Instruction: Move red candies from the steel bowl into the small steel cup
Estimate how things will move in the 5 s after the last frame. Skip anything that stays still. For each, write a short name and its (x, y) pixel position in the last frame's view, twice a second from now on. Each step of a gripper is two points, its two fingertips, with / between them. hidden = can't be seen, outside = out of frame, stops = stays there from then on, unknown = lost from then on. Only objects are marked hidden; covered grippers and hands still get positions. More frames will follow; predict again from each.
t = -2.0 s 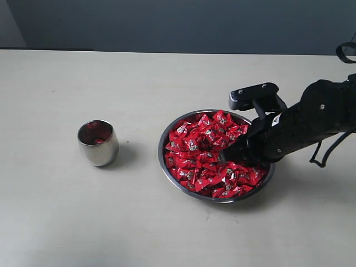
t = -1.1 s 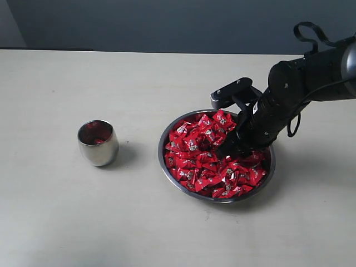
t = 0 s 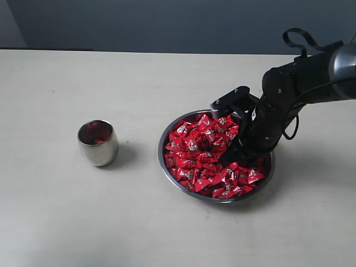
red wrapped candy: hidden hidden hidden hidden hidden hidden hidden (150, 90) (109, 105) (93, 121) (91, 120)
robot's right gripper: (240, 164)/(252, 155) (244, 162)/(250, 157) (244, 157)/(250, 153) (238, 122)/(246, 118) (230, 105)/(238, 101) (203, 99)/(211, 96) (184, 91)/(191, 88) (145, 88)/(152, 85) (101, 109)/(109, 105) (88, 123)/(96, 119) (92, 119)/(100, 115)

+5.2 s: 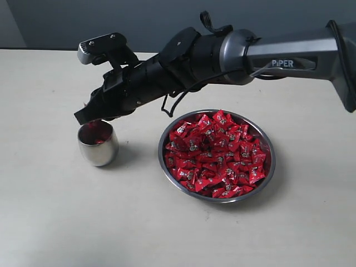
red wrapped candy: (90, 116) (90, 122) (90, 125) (98, 135) (101, 139) stops
robot's right gripper: (85, 114)/(93, 110) (86, 121)/(93, 117) (86, 124)/(93, 120) (85, 125)/(95, 120) (82, 127)/(98, 118) (84, 122)/(99, 112) (140, 72)/(155, 62) (204, 12)/(222, 4) (250, 69)/(269, 62) (252, 122)/(270, 117) (239, 137)/(255, 132)

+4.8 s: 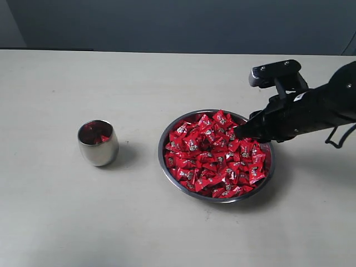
robot's right gripper: (245, 132)/(262, 127) (235, 146)/(251, 142) (227, 139)/(242, 136) (206, 131)/(220, 127) (199, 142)/(213, 138) (203, 141)/(210, 139) (202, 131)/(209, 129) (208, 127)/(215, 124) (210, 133)/(216, 130) stops

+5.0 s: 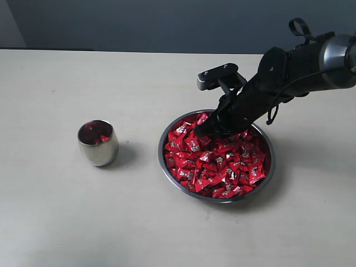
robot's right gripper: (210, 136)/(219, 131) (211, 136)/(219, 132) (212, 137)/(220, 132) (212, 138)/(221, 133) (213, 139)/(222, 134) (210, 140)/(225, 132) (210, 143)/(225, 136) (212, 146)/(223, 141) (212, 143)/(223, 139) (214, 140)/(221, 137) (214, 128)/(221, 125)

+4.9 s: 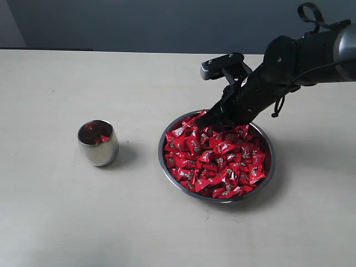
red wrapped candy: (205, 135) (204, 135) (204, 136) (203, 137) (202, 137) (202, 132) (203, 119) (204, 106) (189, 102) (175, 98) (157, 97)
robot's right gripper: (214, 127)/(221, 125) (214, 128)/(221, 125) (213, 136)/(222, 132) (209, 139)/(223, 134) (209, 142)/(223, 136) (213, 137)/(219, 135) (214, 128)/(221, 125) (216, 109)/(223, 106) (210, 98)/(218, 95) (182, 94)/(189, 92) (147, 99)/(154, 96)

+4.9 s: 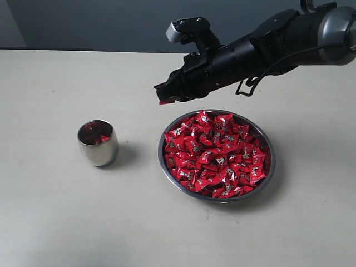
red wrapped candy: (163, 95) (133, 108) (103, 121) (93, 124) (92, 122) (95, 131) (98, 138) stops
robot's right gripper: (156, 97)/(162, 94) (112, 107)/(118, 103) (87, 122)/(94, 118) (87, 131)/(94, 127) (89, 124)/(96, 120) (83, 126)/(98, 118) (83, 124)/(98, 115) (119, 84)/(130, 75) (205, 56)/(217, 51) (228, 107)/(240, 103) (236, 137)/(248, 134)

